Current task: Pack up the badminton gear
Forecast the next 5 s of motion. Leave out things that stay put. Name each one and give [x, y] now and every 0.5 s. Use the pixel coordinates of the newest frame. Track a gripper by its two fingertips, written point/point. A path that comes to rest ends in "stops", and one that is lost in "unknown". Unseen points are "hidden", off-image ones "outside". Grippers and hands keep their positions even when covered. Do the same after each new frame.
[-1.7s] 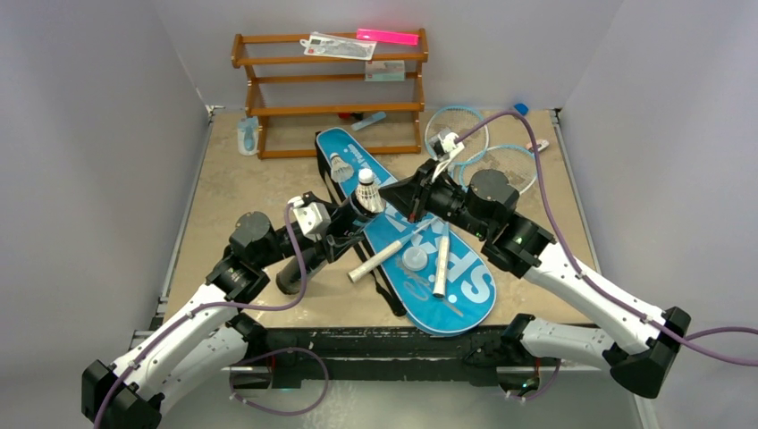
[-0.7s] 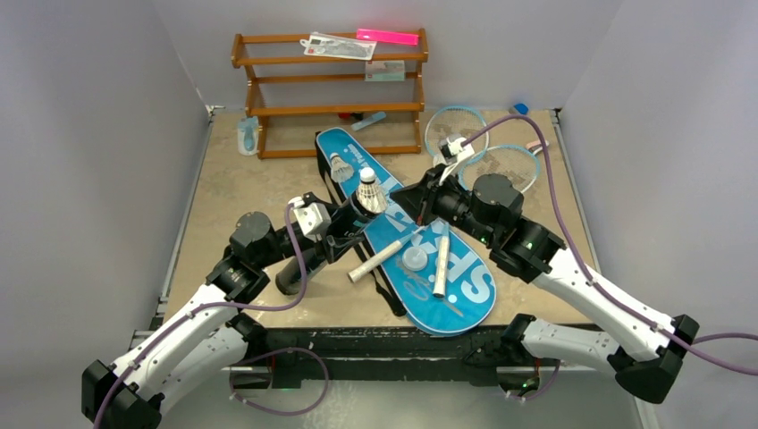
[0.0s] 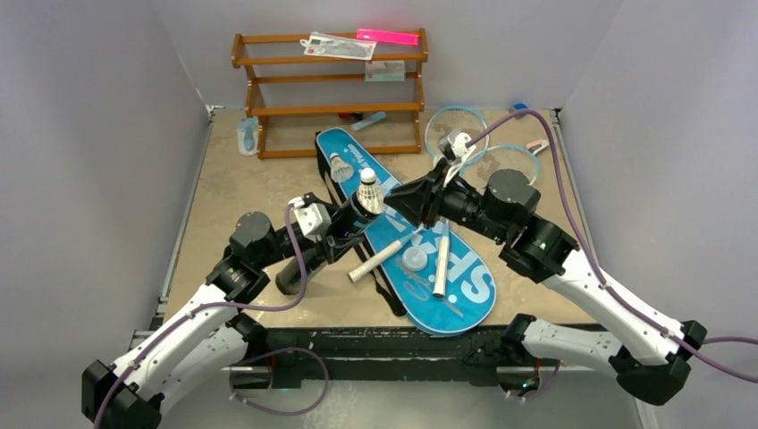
black shuttlecock tube: [328, 242] [328, 242] [328, 242] [329, 242] [329, 242] [329, 242] [328, 242] [328, 242] [329, 241] [330, 240] [317, 230]
white feather shuttlecock: [368, 192] [368, 192] [367, 191] [367, 189] [367, 188] [366, 188] [365, 187] [365, 188] [368, 184] [359, 234] [355, 215]
robot's left gripper: [350, 210]/[363, 236] [351, 211]/[363, 237] [350, 210]/[362, 235] [350, 210]/[362, 236] [350, 209]/[363, 235] [350, 210]/[363, 235] [350, 210]/[362, 235] [350, 209]/[362, 234] [350, 209]/[362, 235] [350, 209]/[362, 234] [331, 193]/[349, 214]
robot's right gripper: [385, 196]/[391, 190] [380, 197]/[380, 196] [376, 195]/[377, 195] [379, 198]/[381, 196] [384, 202]/[390, 196] [377, 199]/[383, 193] [375, 198]/[377, 196] [370, 201]/[371, 199] [374, 205]/[384, 194] [377, 208]/[393, 192] [386, 213]/[406, 203]

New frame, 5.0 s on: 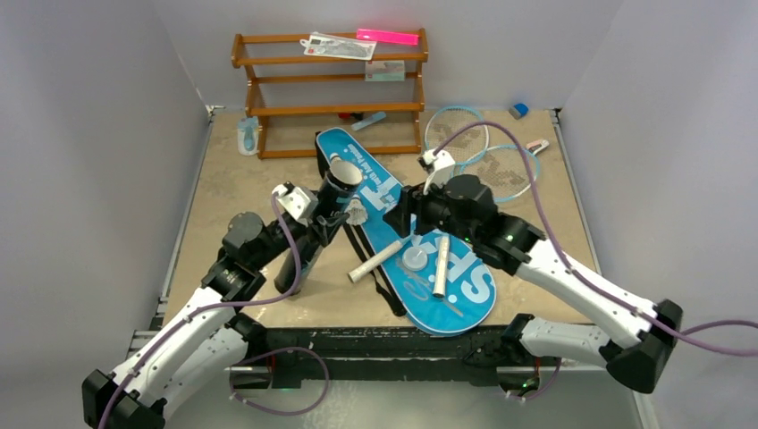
black shuttlecock tube: [316, 229] [304, 221] [295, 214] [303, 215] [314, 209] [316, 197] stops
white feather shuttlecock: [355, 211] [354, 212] [352, 213] [351, 208] [359, 199] [375, 201] [382, 205] [382, 209] [379, 220] [371, 238] [357, 237]
robot's left gripper: [328, 192]/[347, 212] [309, 185]/[332, 201] [293, 180]/[319, 194] [292, 181]/[317, 191] [302, 175]/[326, 185] [308, 166]/[334, 178] [296, 169]/[325, 181] [294, 176]/[324, 187] [285, 198]/[314, 202] [318, 233]/[326, 223] [332, 220]/[330, 206]
robot's right gripper: [385, 216]/[404, 206] [361, 220]/[379, 210] [350, 214]/[367, 204] [353, 207]/[364, 200] [365, 193]/[365, 193] [385, 196]/[385, 196] [390, 199]/[390, 199] [390, 202]/[390, 202] [387, 208]/[387, 208] [379, 228]/[380, 227] [363, 225]/[363, 225]

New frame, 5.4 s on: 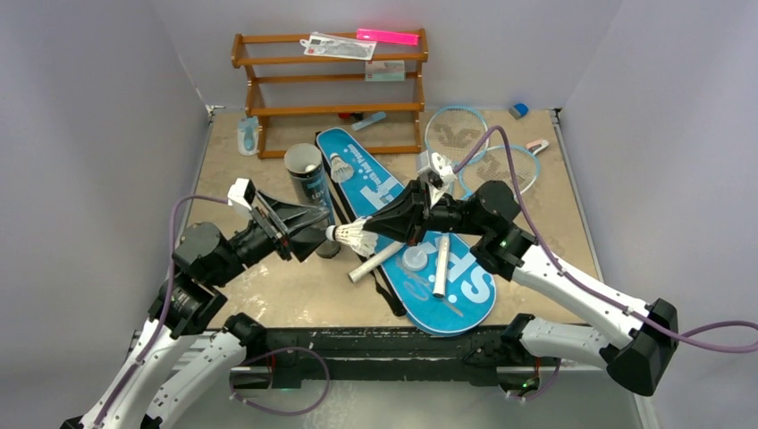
white feather shuttlecock: [352, 235] [352, 233] [349, 233] [330, 219] [307, 180] [296, 143] [296, 132] [296, 133] [299, 136] [303, 143] [300, 150]
robot's left gripper: [333, 226]/[329, 209] [339, 229]/[335, 214] [338, 227]/[336, 221] [320, 221]/[318, 215] [278, 171]/[281, 171] [270, 130]/[281, 132] [276, 120]/[288, 123] [279, 125]/[291, 128] [281, 127]/[292, 130] [285, 132]/[296, 135] [281, 141]/[292, 144]
robot's right gripper: [360, 223]/[360, 222] [360, 219]/[360, 219] [357, 219]/[357, 217] [359, 229]/[361, 205] [366, 225]/[377, 193] [342, 212]/[360, 184] [325, 200]/[343, 168] [312, 197]/[326, 161] [306, 199]/[318, 164] [304, 199]/[313, 172] [304, 198]/[312, 174]

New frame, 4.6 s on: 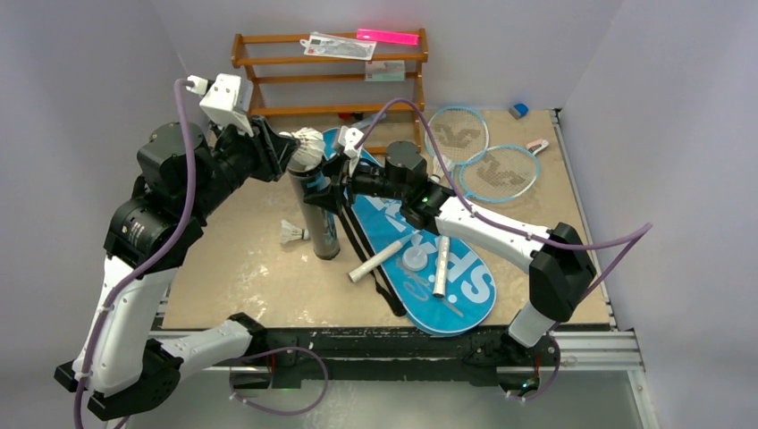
robot's left gripper: [286, 136]/[297, 138] [279, 143]/[290, 145] [277, 143]/[288, 145] [282, 144]/[293, 146] [282, 149]/[293, 151] stops
robot's right gripper: [304, 197]/[312, 174] [304, 198]/[312, 174] [304, 198]/[311, 175] [304, 199]/[311, 176] [304, 199]/[311, 176] [303, 202]/[311, 173] [302, 195]/[314, 160] [307, 180]/[320, 139] [304, 168]/[317, 122] [293, 181]/[298, 133] [291, 182]/[296, 139]

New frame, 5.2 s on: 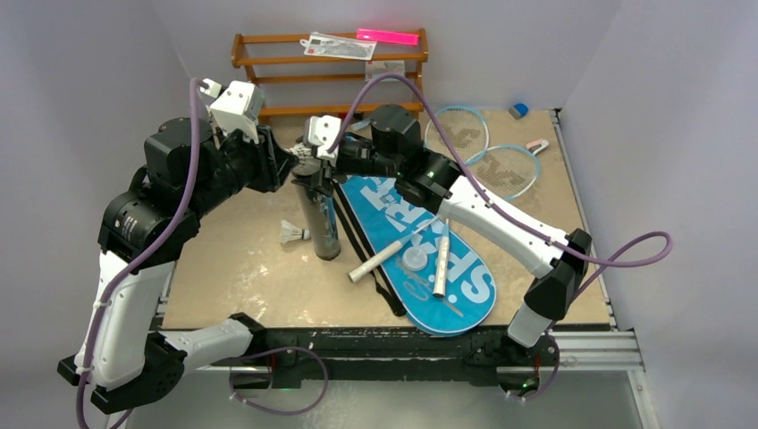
robot's right gripper: [291, 179]/[295, 142] [291, 178]/[294, 147] [293, 185]/[297, 141] [304, 191]/[310, 143] [313, 194]/[321, 147] [311, 191]/[318, 153] [312, 191]/[316, 159] [309, 187]/[312, 162] [310, 169]/[310, 168] [305, 156]/[305, 156] [304, 155]/[304, 155]

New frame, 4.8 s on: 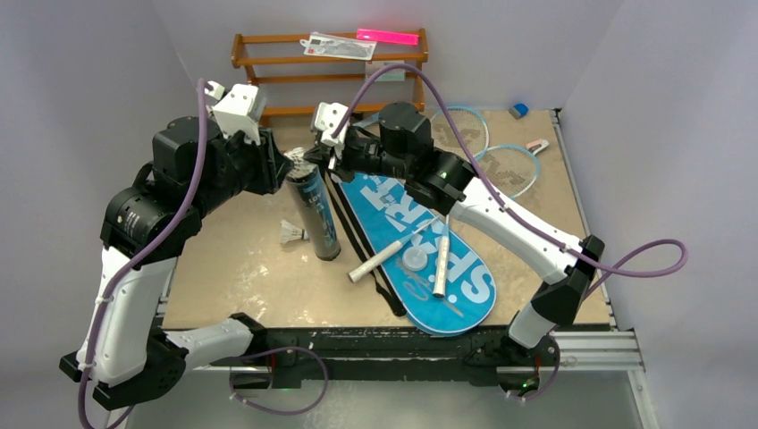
robot's right gripper: [303, 156]/[303, 156] [309, 155]/[309, 155] [304, 159]/[304, 159] [317, 157]/[317, 157] [315, 146]/[315, 146] [305, 146]/[305, 146] [303, 146]/[304, 143] [320, 165]/[336, 128] [316, 191]/[321, 143] [299, 195]/[300, 148] [298, 189]/[298, 154]

